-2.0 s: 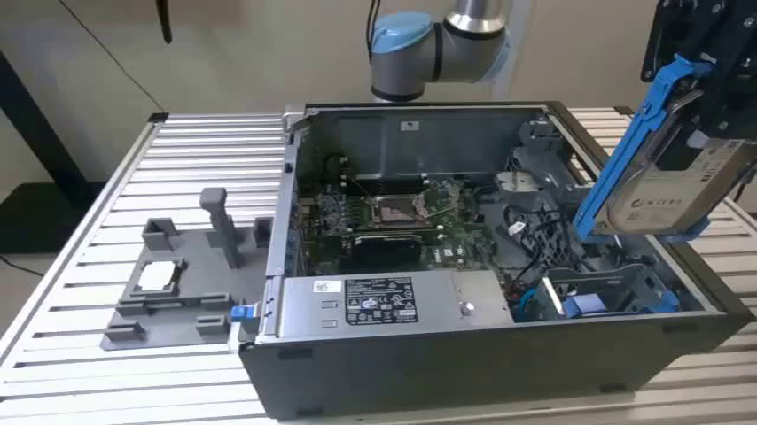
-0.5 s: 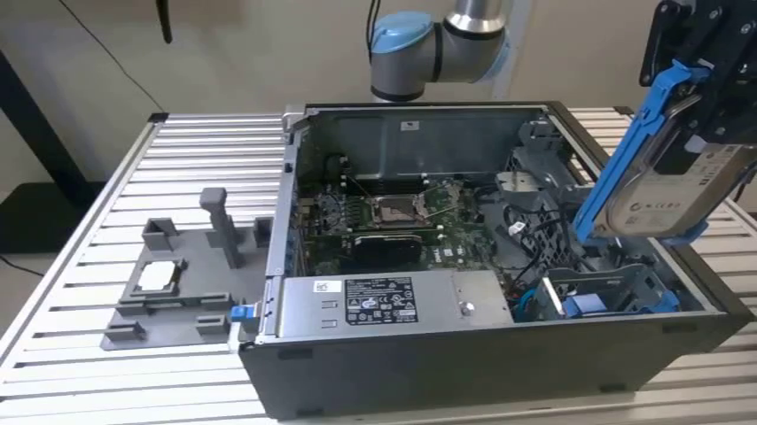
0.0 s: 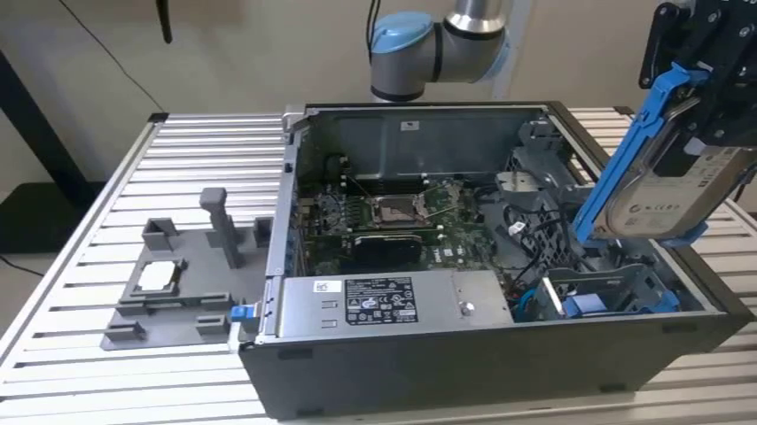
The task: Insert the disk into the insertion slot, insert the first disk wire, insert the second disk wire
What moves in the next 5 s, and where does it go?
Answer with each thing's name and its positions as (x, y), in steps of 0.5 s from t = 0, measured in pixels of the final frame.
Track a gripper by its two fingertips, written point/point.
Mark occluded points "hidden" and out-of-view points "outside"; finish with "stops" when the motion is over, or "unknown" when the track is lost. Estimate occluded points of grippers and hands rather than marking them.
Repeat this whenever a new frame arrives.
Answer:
hard disk in blue caddy: (680, 168) (673, 178) (667, 187) (661, 195) (656, 201) (652, 207) (647, 213) (642, 220) (637, 227) (632, 234) (626, 241)
gripper: (646, 157)/(663, 174) (641, 166)/(658, 184) (637, 175)/(653, 193) (633, 181)/(649, 199) (629, 187)/(645, 205) (625, 194)/(640, 212) (620, 201)/(635, 219) (616, 208)/(631, 226) (612, 214)/(626, 233) (608, 221)/(622, 239) (604, 228)/(617, 246)

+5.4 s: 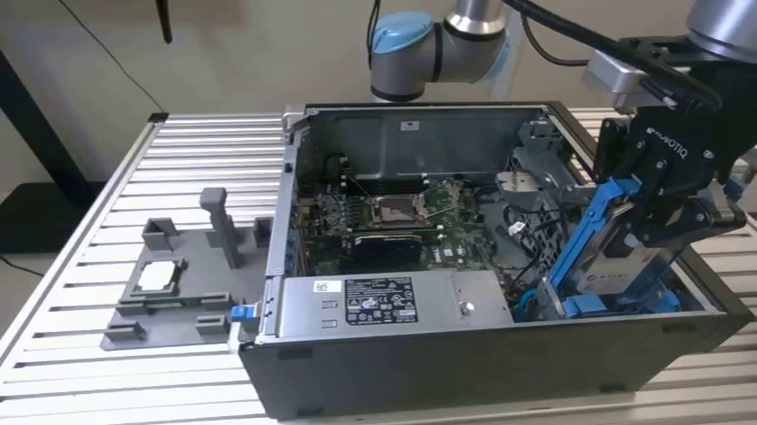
hard disk in blue caddy: (622, 247) (613, 263) (605, 279) (596, 295) (587, 311) stops
gripper: (600, 233)/(613, 251) (597, 238)/(610, 256) (593, 232)/(614, 261) (592, 227)/(612, 257) (593, 219)/(612, 248) (598, 211)/(617, 240) (607, 207)/(627, 236) (616, 205)/(638, 235) stops

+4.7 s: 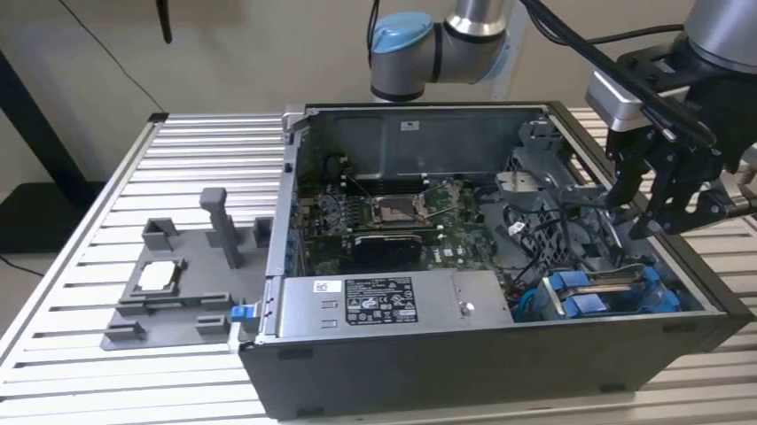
gripper: (615, 205)/(637, 234) (617, 204)/(639, 233) (620, 208)/(635, 229) (621, 211)/(634, 227) (628, 219)/(633, 226) (637, 229)/(644, 236) (645, 237)/(652, 244) (639, 240)/(646, 247) (634, 243)/(641, 250) (633, 245)/(640, 252) (631, 250)/(638, 257)

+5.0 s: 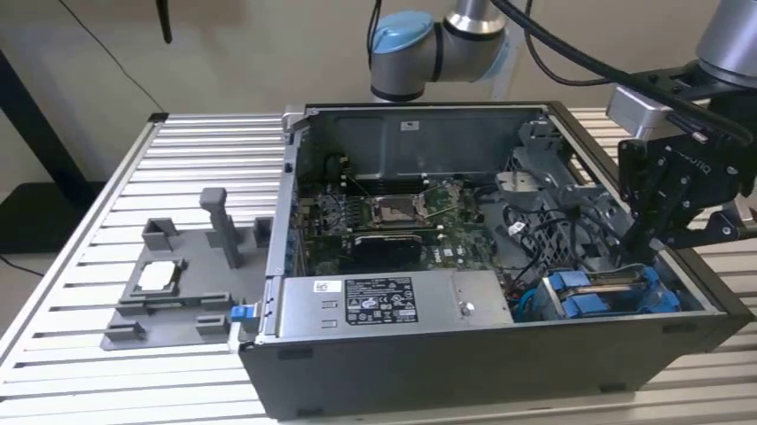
gripper: (631, 250)/(638, 257) (629, 250)/(635, 257) (627, 254)/(633, 261) (625, 258)/(631, 265) (626, 260)/(632, 267) stops

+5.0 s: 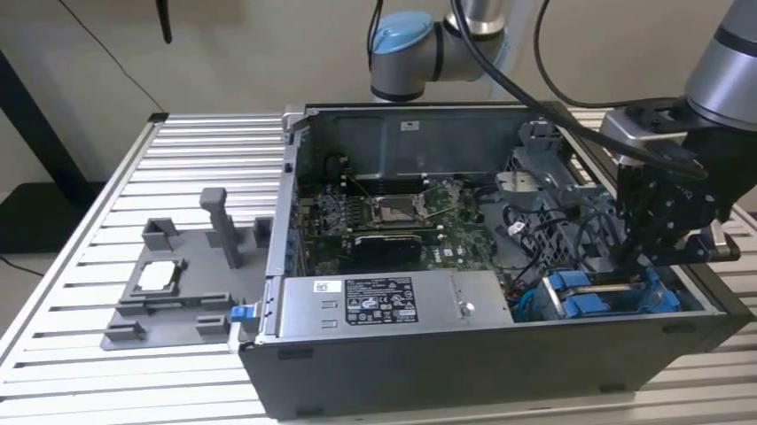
gripper: (624, 264)/(629, 271) (622, 266)/(627, 273) (623, 262)/(630, 272) (630, 249)/(640, 262) (636, 239)/(646, 251) (637, 237)/(647, 250) (634, 235)/(644, 248) (621, 230)/(630, 242) (619, 222)/(628, 234) (616, 214)/(626, 227) (606, 210)/(616, 222)

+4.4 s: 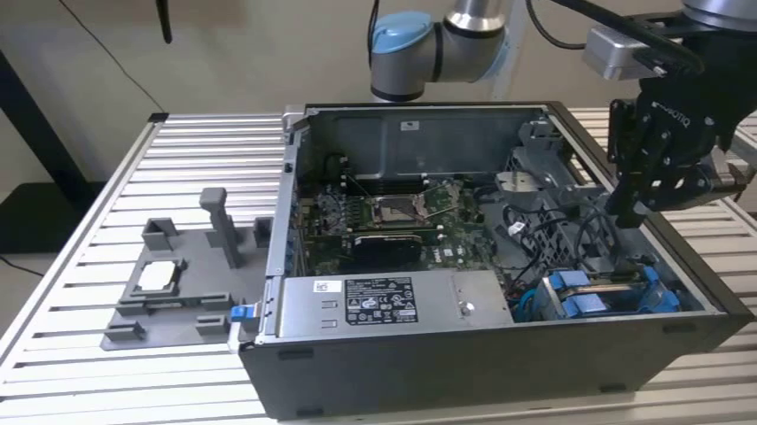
gripper: (618, 216)/(627, 228) (610, 211)/(619, 223) (594, 207)/(603, 219) (581, 201)/(589, 212) (576, 199)/(584, 210) (576, 202)/(585, 213) (569, 205)/(578, 216) (565, 208)/(574, 218) stops

